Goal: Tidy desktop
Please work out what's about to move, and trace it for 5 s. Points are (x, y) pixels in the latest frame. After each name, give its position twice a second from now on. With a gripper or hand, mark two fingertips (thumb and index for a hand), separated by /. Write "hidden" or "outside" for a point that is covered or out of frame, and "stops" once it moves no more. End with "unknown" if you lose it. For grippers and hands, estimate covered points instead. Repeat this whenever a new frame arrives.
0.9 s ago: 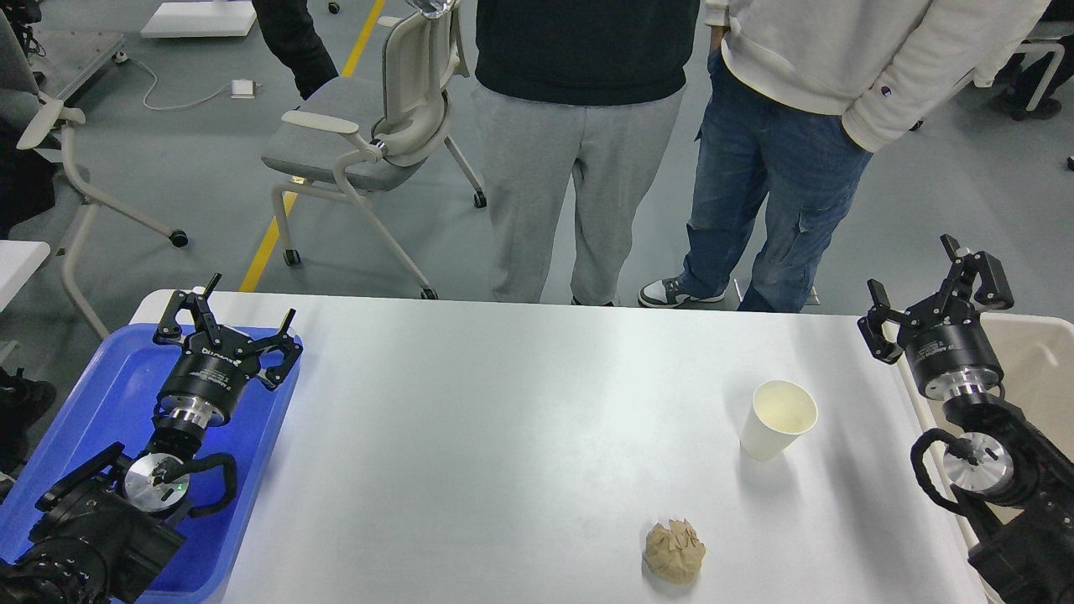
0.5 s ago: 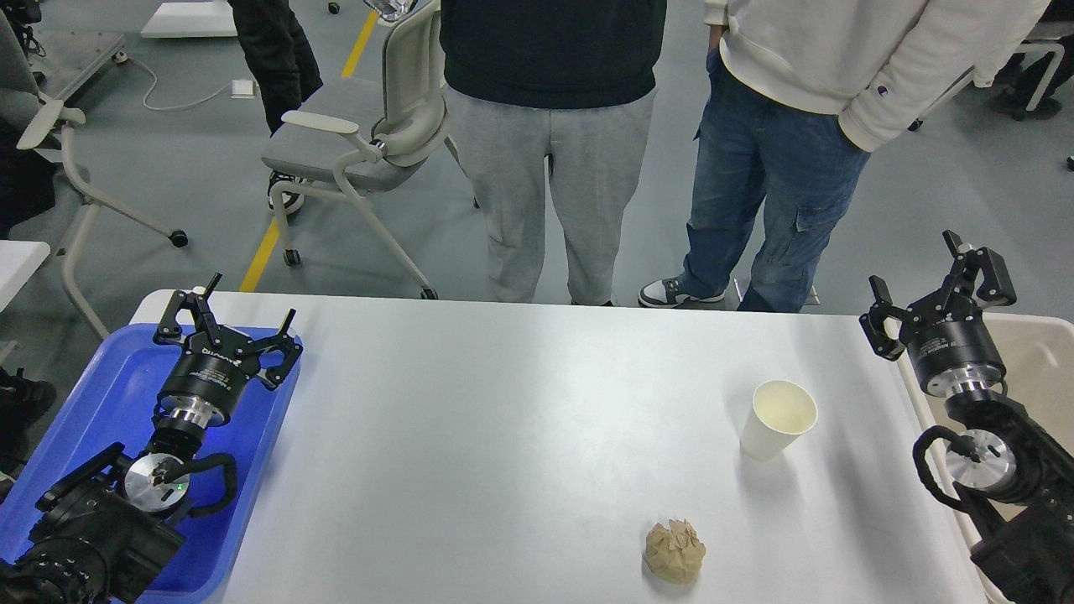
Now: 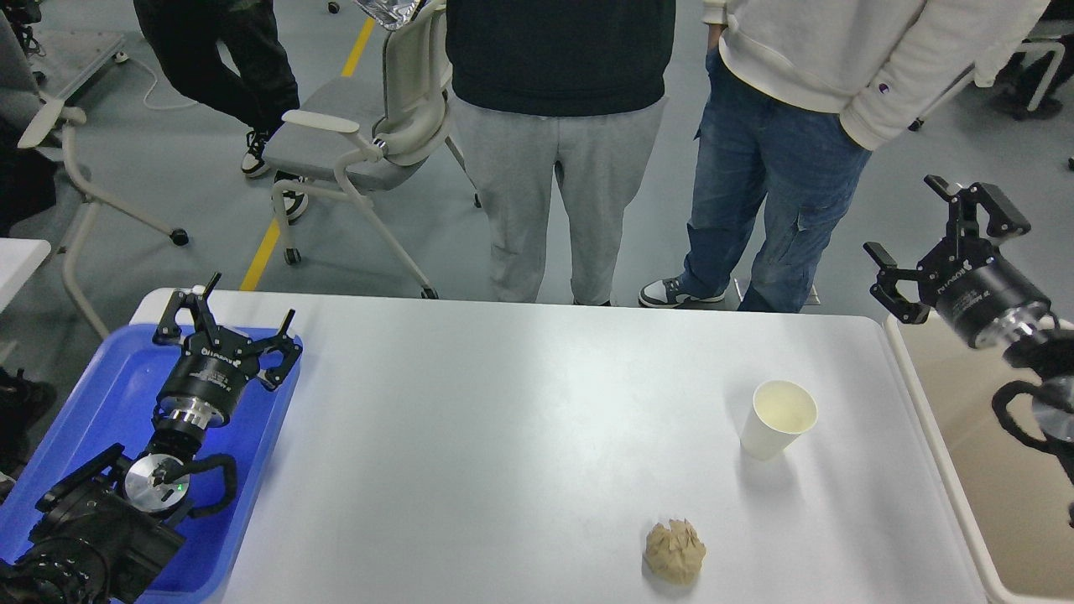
white paper cup: (777, 419) (777, 419) (777, 419) (777, 419) (778, 418) (781, 414) (789, 344) (804, 288) (1017, 210) hidden (1059, 458)
grey wheeled office chair: (376, 143) (376, 143) (376, 143) (376, 143) (375, 141) (374, 136) (373, 136) (339, 134) (336, 134) (318, 143) (306, 148)
hand on the left: outside outside outside outside outside (149, 56)/(146, 71) (144, 66)/(137, 79) (123, 81)/(116, 92) (123, 86)/(114, 97) (101, 99)/(93, 113) (87, 109)/(78, 122)
hand on the right: outside outside outside outside outside (378, 25)/(405, 27) (379, 34)/(406, 34) (295, 50)/(319, 52) (297, 54)/(319, 57) (291, 56)/(313, 59) (288, 56)/(311, 59)
robot's right gripper: (938, 178)/(877, 236) (806, 235)/(825, 285) (763, 383)/(818, 365) (777, 393)/(796, 380) (793, 395)/(793, 395) (790, 394)/(790, 394) (797, 316)/(797, 316) (831, 245)/(831, 245) outside outside outside

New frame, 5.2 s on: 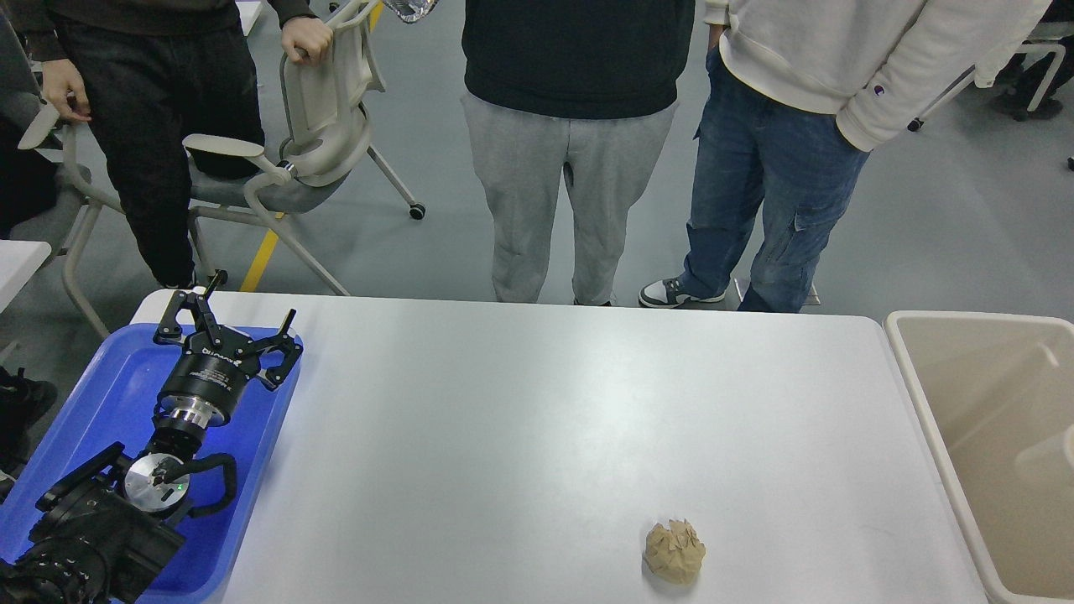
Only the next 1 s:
hand on the left: (86, 111)/(76, 122) (59, 124)/(51, 136) (69, 127)/(59, 138)
robot's right gripper: outside outside (1021, 291)/(960, 338)

